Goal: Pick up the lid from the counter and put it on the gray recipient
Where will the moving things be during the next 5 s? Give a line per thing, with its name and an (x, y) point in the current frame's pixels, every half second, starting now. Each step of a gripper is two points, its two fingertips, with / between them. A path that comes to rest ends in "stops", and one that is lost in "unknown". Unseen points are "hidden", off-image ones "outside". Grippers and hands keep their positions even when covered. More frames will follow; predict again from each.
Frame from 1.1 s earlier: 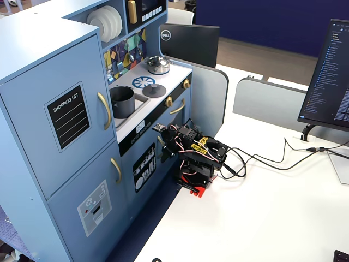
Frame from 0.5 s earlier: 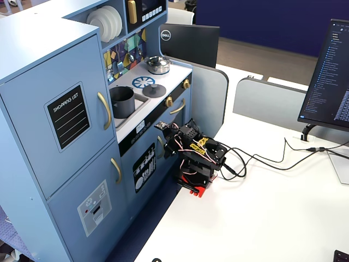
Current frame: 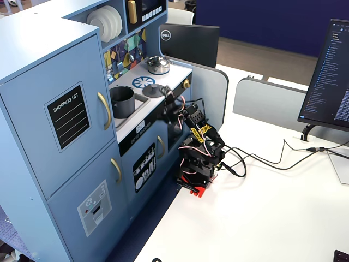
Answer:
gray round lid: (154, 91) (154, 91) (154, 91) (154, 91) (154, 91) (154, 91) (153, 89) (148, 81) (136, 80) (121, 87) (122, 92)
black robot gripper: (158, 118)/(160, 116) (154, 90)/(160, 87) (151, 89)/(162, 86) (149, 91)/(161, 87) (148, 90)/(158, 87) (146, 88)/(154, 85) (149, 87)/(153, 84) (145, 79)/(149, 77) (132, 78)/(136, 76) (118, 85)/(121, 81) (117, 91)/(121, 87)

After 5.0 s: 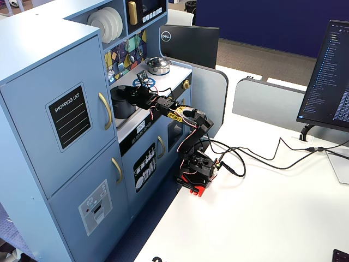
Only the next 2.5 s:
black robot gripper: (117, 91)/(121, 87) (116, 94)/(123, 87) (134, 111)/(145, 104) (160, 142)/(164, 139) (164, 160)/(166, 158) (162, 163)/(163, 161)

